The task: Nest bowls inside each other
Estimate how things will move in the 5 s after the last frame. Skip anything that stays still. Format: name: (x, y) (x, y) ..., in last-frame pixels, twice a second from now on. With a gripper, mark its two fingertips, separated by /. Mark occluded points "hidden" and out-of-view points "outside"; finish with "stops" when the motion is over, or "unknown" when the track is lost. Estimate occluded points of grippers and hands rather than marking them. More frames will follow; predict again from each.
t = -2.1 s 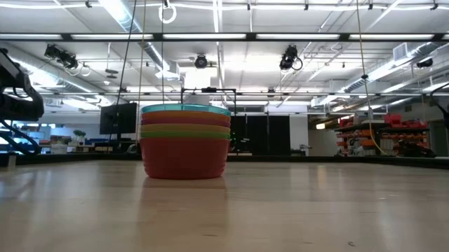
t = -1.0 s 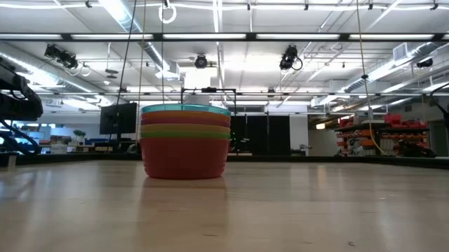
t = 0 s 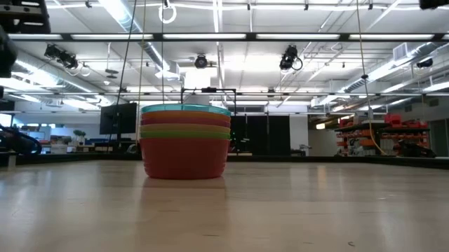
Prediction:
robot's left gripper: outside outside outside (60, 25)/(56, 23) (66, 28)/(63, 26) (91, 35)/(87, 32) (107, 56)/(105, 55) (109, 71)/(108, 69) (110, 72)/(108, 70) (110, 73)/(108, 71) (119, 87)/(119, 86)
robot's right gripper: outside outside outside outside (360, 19)/(357, 24) (345, 35)/(343, 38) (339, 61)/(339, 64) (339, 74)/(339, 76) (338, 79)/(338, 81) (337, 87)/(337, 89) (336, 90)/(337, 92)

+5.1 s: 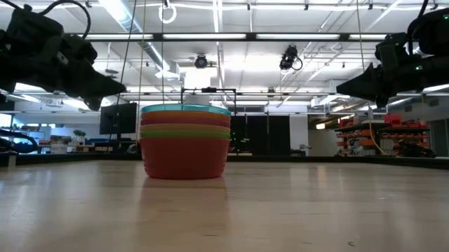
robot's left gripper: (123, 91)/(122, 90) (128, 72)/(128, 71) (130, 90)/(131, 89) (126, 102)/(127, 101) (126, 101)/(127, 100) (124, 89)/(124, 88) (123, 85)/(124, 84) (123, 85)/(123, 85) (124, 82)/(124, 81) stops
robot's right gripper: (336, 90)/(337, 92) (336, 90)/(337, 92) (336, 90)/(337, 92) (336, 90)/(337, 92) (336, 90)/(336, 92) (336, 90)/(336, 92) (336, 90)/(336, 92) (336, 90)/(336, 92) (335, 81)/(335, 83) (336, 86)/(336, 88) (336, 90)/(337, 92)

